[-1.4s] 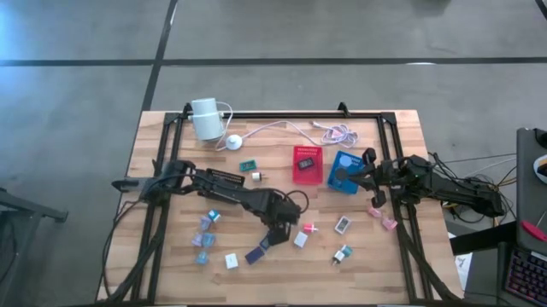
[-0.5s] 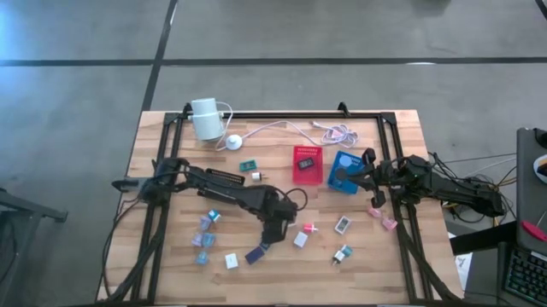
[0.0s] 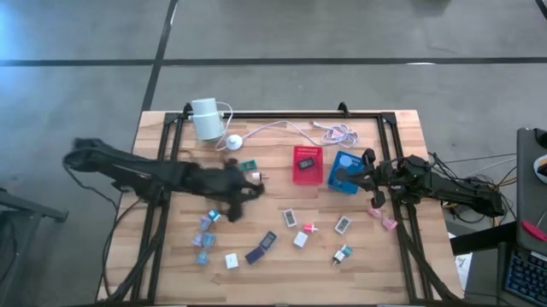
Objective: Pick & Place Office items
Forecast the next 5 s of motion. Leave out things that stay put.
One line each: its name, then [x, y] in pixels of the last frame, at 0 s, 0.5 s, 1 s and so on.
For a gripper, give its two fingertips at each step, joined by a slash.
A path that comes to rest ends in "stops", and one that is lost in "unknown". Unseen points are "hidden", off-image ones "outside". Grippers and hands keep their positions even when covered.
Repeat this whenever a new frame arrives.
black digital thermometer: [259, 189] [244, 184] [229, 180] [224, 170] [259, 144] [299, 152] hidden hidden [308, 171] stops
robot's left gripper: [257, 188]/[258, 196] [224, 177]/[223, 185] [219, 178]/[219, 186] [218, 167]/[218, 175] [257, 141]/[260, 150] [305, 157]/[306, 165] [311, 166]/[312, 173] [308, 165]/[309, 173] [301, 151]/[302, 168] [265, 147]/[265, 148] [229, 153]/[229, 154]

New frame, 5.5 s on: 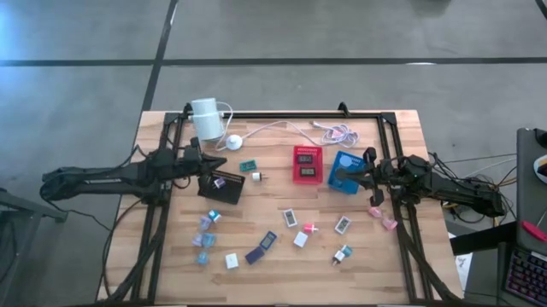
white plug adapter: [257, 177] [257, 177] [257, 177] [257, 177] hidden hidden hidden hidden [257, 176] [235, 171] [228, 176]
robot's left gripper: [227, 160]/[227, 160] [227, 164]/[227, 164] [228, 155]/[228, 155] [245, 162]/[246, 163] [258, 170]/[259, 183] [258, 168]/[258, 183] [260, 173]/[260, 179] [259, 172]/[259, 178] [258, 171]/[257, 178] [236, 168]/[236, 175] [221, 177]/[219, 185]

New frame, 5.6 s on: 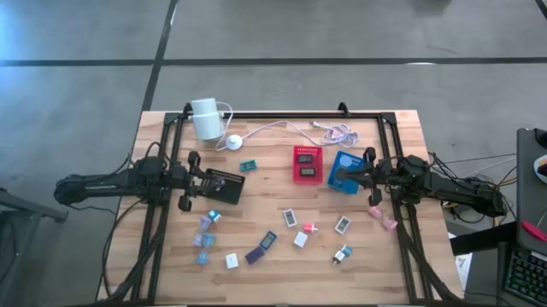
robot's left gripper: [217, 180]/[216, 188] [219, 180]/[218, 188] [219, 170]/[220, 176] [228, 178]/[230, 184] [228, 183]/[229, 189] [229, 176]/[231, 187] [233, 162]/[233, 162] [227, 167]/[227, 168] [227, 176]/[227, 176] [227, 171]/[227, 172] [228, 171]/[228, 172]
robot's right gripper: [346, 176]/[345, 174] [346, 176]/[345, 174] [346, 175]/[345, 173] [345, 175]/[345, 173] [345, 175]/[345, 173] [345, 175]/[345, 174] [345, 176]/[345, 174] [346, 175]/[346, 173] [346, 173]/[346, 171] [352, 164]/[352, 162] [351, 165]/[351, 163]

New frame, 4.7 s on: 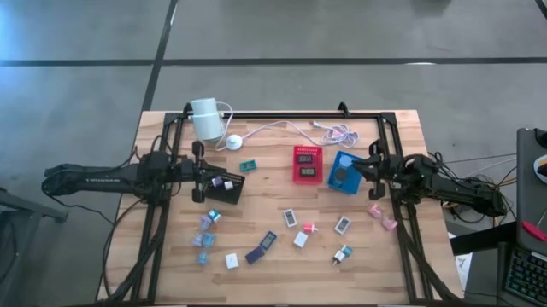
pink hourglass timer: [382, 217] [382, 217] [382, 217] [382, 217] [382, 217] [382, 217] [382, 218] [381, 218] [379, 219] [356, 218] [303, 191]
robot's left gripper: [227, 171]/[227, 171] [228, 172]/[228, 172] [228, 172]/[228, 173] [228, 173]/[228, 174] [228, 174]/[228, 175] [228, 174]/[228, 175] [228, 174]/[228, 175] [228, 174]/[228, 175] [228, 174]/[228, 174] [228, 174]/[228, 175] [228, 182]/[228, 184]
robot's right gripper: [351, 165]/[351, 163] [351, 165]/[351, 163] [355, 154]/[356, 152] [373, 166]/[374, 165] [372, 207]/[378, 199] [369, 214]/[381, 203] [372, 219]/[383, 206] [368, 225]/[377, 211] [370, 222]/[373, 215] [347, 220]/[349, 212] [292, 197]/[291, 186]

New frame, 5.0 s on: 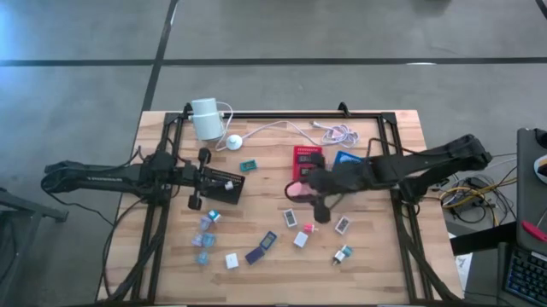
pink hourglass timer: [303, 191] [291, 176] [325, 168] [343, 168] [350, 167] [346, 168] [321, 168] [297, 170] [282, 173] [277, 172] [275, 172]
robot's left gripper: [228, 182]/[228, 184] [230, 181]/[229, 188] [232, 180]/[230, 189] [234, 176]/[233, 186] [235, 176]/[234, 185] [235, 174]/[235, 184] [253, 173]/[252, 185] [276, 163]/[275, 186] [282, 162]/[280, 187] [281, 168]/[280, 183] [280, 170]/[279, 182]
robot's right gripper: [292, 197]/[291, 186] [287, 179]/[286, 169] [327, 170]/[326, 160] [347, 169]/[347, 159] [355, 168]/[355, 159] [349, 170]/[349, 160] [325, 169]/[324, 159] [292, 174]/[291, 163] [280, 174]/[280, 164] [274, 176]/[273, 166] [274, 177]/[273, 166]

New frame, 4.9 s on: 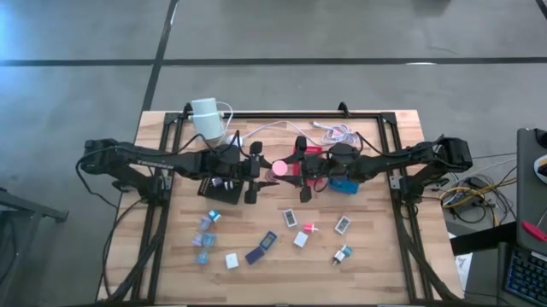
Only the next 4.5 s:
pink hourglass timer: [276, 171] [271, 173] [268, 172] [268, 172] [268, 172] [268, 172] [272, 173] [301, 161] [341, 161] [352, 160]
robot's left gripper: [281, 170]/[279, 182] [272, 169]/[270, 181] [265, 169]/[264, 181] [265, 170]/[264, 181] [265, 169]/[264, 181] [266, 168]/[264, 181] [258, 162]/[255, 186] [225, 157]/[226, 178] [216, 169]/[216, 172] [216, 169]/[216, 170]
robot's right gripper: [274, 176]/[273, 166] [274, 183]/[273, 168] [275, 182]/[273, 165] [271, 180]/[269, 165] [273, 179]/[271, 166] [273, 178]/[271, 166] [276, 179]/[275, 166] [311, 166]/[310, 153] [360, 167]/[358, 154] [368, 170]/[367, 157]

